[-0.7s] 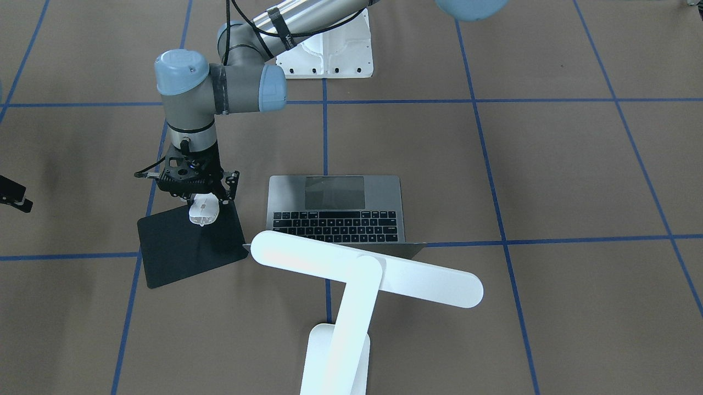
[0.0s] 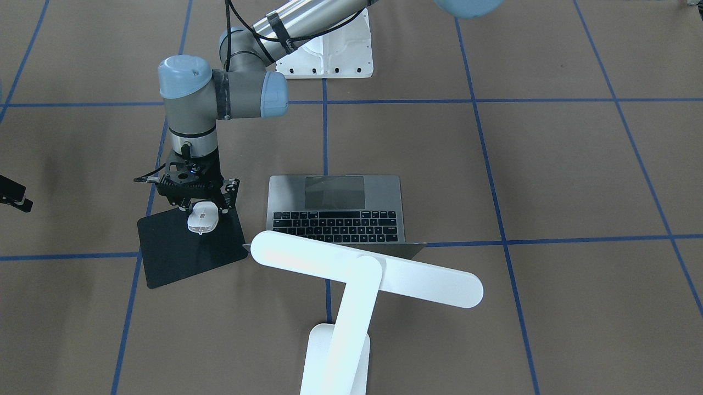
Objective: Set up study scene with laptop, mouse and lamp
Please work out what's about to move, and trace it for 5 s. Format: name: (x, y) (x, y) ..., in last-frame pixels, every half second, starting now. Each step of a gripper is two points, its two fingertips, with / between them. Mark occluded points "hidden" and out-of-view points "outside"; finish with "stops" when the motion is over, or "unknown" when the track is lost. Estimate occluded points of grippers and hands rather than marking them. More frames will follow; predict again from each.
white computer mouse: (203, 214) (207, 222) (211, 230) stops
robot's left gripper: (221, 221)/(194, 219) (224, 219)/(184, 216) (212, 214)/(167, 210) (278, 206)/(235, 200) (424, 216)/(384, 204) (559, 211)/(519, 199) (657, 216)/(615, 206) (674, 215)/(631, 206) (681, 207)/(640, 198) stops
robot's right gripper: (28, 209)/outside (28, 209)/outside (28, 210)/outside (27, 214)/outside (27, 219)/outside (19, 222)/outside (14, 209)/outside (10, 196)/outside (7, 190)/outside stops

